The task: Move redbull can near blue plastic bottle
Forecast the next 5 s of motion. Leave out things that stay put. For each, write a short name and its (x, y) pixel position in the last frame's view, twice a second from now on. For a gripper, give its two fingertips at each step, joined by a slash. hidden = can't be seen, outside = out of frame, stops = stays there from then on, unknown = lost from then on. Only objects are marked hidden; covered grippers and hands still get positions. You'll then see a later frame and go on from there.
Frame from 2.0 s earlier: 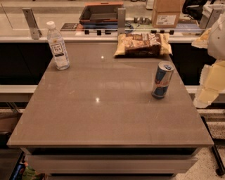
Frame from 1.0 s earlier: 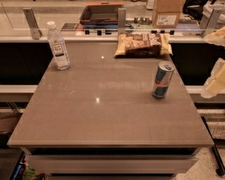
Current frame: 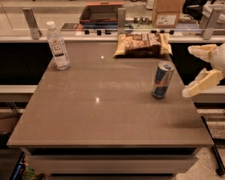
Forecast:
blue and silver Red Bull can: (163, 80) (163, 80) (163, 80) (163, 80) (163, 80) (163, 80) (163, 80) (162, 80) (161, 80) (158, 76) (151, 66)
robot gripper with yellow fingers: (184, 94)/(189, 49) (174, 95)/(179, 53) (164, 96)/(170, 56) (161, 97)/(167, 59) (160, 98)/(166, 61) (158, 95)/(163, 65) (153, 86)/(157, 71) (152, 84)/(155, 72) (152, 84)/(154, 72) (149, 80)/(151, 69) (141, 69)/(143, 59)

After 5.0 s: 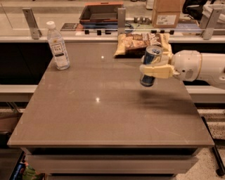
blue and silver Red Bull can: (151, 66) (134, 55) (116, 45) (103, 39) (93, 39) (88, 42) (82, 46) (76, 51) (74, 55) (73, 57) (72, 56)
robot gripper with yellow fingers: (141, 69)/(143, 59) (123, 57)/(126, 49) (104, 46)/(109, 38) (92, 41)/(96, 33) (83, 41)/(87, 33) (78, 43)/(82, 36) (72, 48)/(76, 41) (67, 54)/(71, 46) (65, 57)/(69, 50) (64, 60)/(68, 52) (62, 60)/(67, 52)

